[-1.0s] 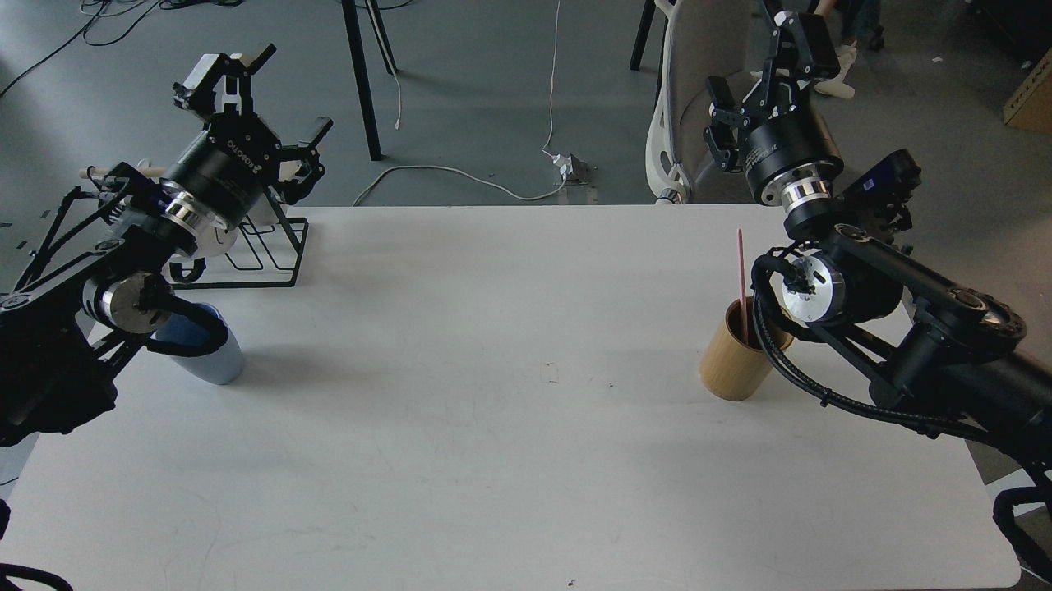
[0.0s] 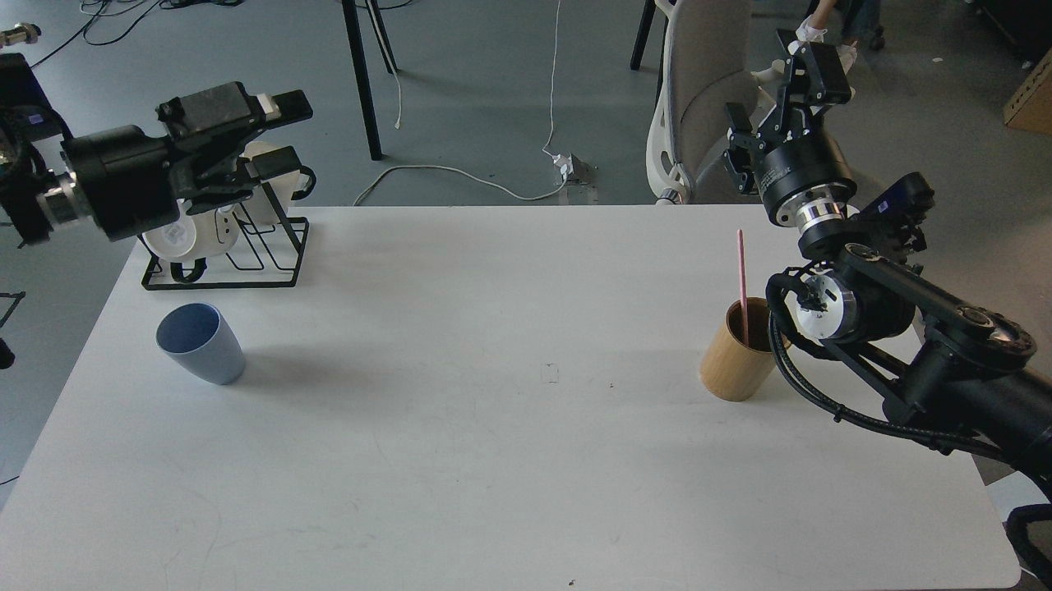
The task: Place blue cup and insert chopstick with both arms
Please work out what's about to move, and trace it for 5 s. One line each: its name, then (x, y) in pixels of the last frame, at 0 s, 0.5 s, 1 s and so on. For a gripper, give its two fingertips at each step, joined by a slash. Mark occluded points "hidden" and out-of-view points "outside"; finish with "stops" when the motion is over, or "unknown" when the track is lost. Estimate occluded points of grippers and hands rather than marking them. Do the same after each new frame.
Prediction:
blue cup: (201, 343) (201, 343) (201, 343) (214, 334) (234, 321) (392, 334) (514, 358) (520, 366) (539, 371) stops
robot's left gripper: (287, 140)/(265, 177) (195, 286)/(136, 273) (194, 318)/(135, 310) (173, 322)/(153, 319) (172, 303)/(172, 303) (406, 292)/(406, 292) (509, 333)/(509, 333) (503, 335)/(490, 322) (516, 308)/(485, 286) (467, 72)/(471, 126) (461, 75)/(482, 137)
robot's right gripper: (780, 37)/(733, 103) (786, 72)/(742, 135) (796, 73)/(752, 135) (798, 84)/(754, 146) (806, 97)/(764, 158) (876, 77)/(826, 138) (913, 81)/(861, 141) (907, 92)/(856, 150) (886, 72)/(847, 133) (794, 190)/(831, 193) (728, 259)/(755, 255)

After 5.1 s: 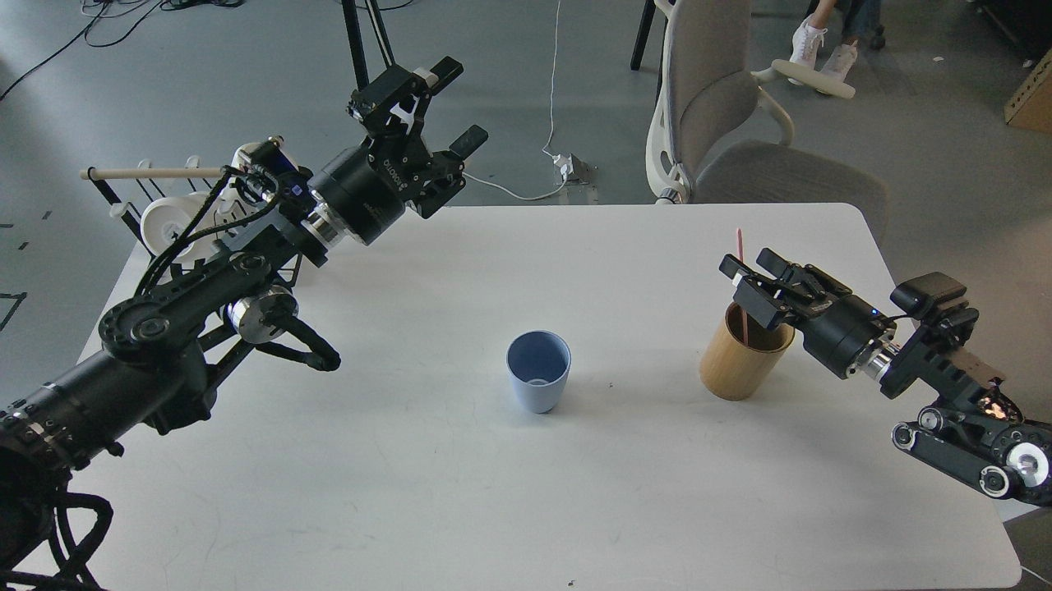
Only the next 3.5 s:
pink chopstick: (743, 307) (766, 275) (780, 238) (654, 142) (532, 242) (524, 282) (515, 330) (515, 330)
robot's left gripper: (460, 77)/(481, 138) (450, 86)/(473, 146) (437, 89)/(463, 150) (349, 157)/(377, 211) (341, 172)/(368, 225) (337, 178)/(365, 231) (338, 179)/(366, 233) (306, 132)/(343, 188)
robot's right gripper: (719, 261)/(745, 256) (717, 256)/(717, 256) (799, 159)/(799, 159) (614, 82)/(614, 82) (507, 186)/(507, 186) (488, 229)/(497, 223) (487, 240)/(522, 215) (712, 21)/(711, 77)

